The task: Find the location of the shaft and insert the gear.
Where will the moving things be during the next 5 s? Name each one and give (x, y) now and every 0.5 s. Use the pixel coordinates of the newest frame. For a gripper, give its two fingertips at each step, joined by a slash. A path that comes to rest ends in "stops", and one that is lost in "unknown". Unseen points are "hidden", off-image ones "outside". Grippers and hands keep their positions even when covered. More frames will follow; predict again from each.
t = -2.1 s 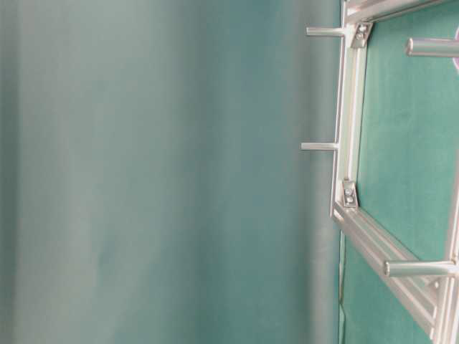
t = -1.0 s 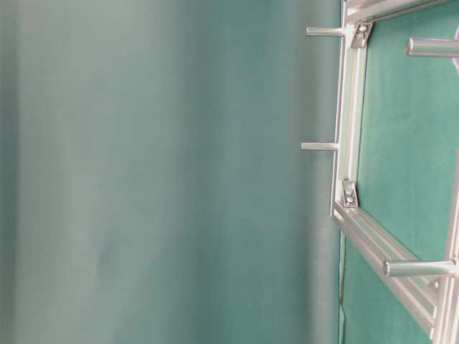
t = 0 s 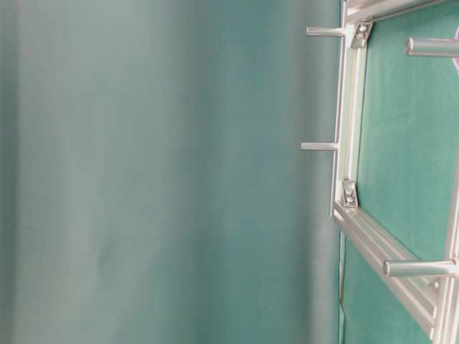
large blue gear: hidden hidden hidden hidden hidden (370, 4) (385, 18) (396, 27) (400, 43) (402, 57) (406, 58)
black robot gripper: outside outside outside outside outside outside (385, 9)/(366, 11) (396, 14)/(373, 16) (400, 40)/(376, 38) (398, 62)/(375, 55) (409, 59)/(382, 55)

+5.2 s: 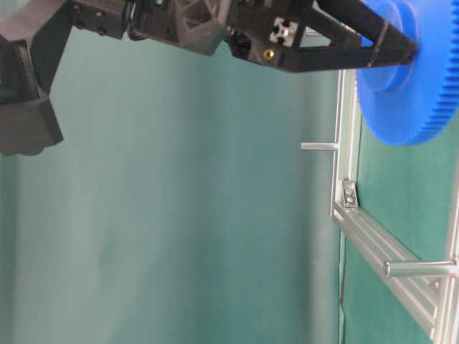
large blue gear: (410, 55) (411, 55) (409, 52) (407, 49) (407, 50) (409, 51) (410, 50) (421, 51) (435, 51) (443, 51) (444, 53)
black robot gripper: (416, 53)/(386, 52) (415, 53)/(386, 52) (412, 49)/(383, 49) (409, 45)/(381, 46) (409, 48)/(383, 47) (410, 52)/(386, 50) (412, 50)/(388, 49) (425, 50)/(399, 49) (451, 45)/(421, 46) (458, 44)/(440, 45) (458, 47)/(443, 47)

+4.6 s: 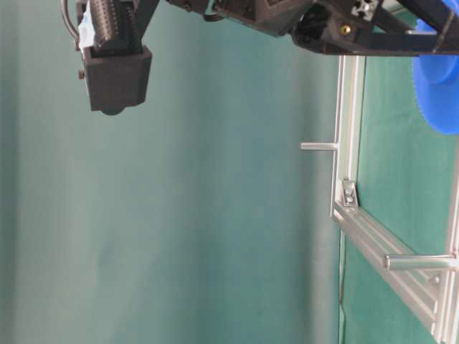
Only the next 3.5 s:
black robot gripper: (458, 44)/(443, 45) (458, 47)/(443, 48) (458, 50)/(443, 50) (458, 53)/(443, 53) (437, 55)/(420, 56) (384, 55)/(362, 59) (331, 55)/(304, 62) (279, 17)/(262, 18)

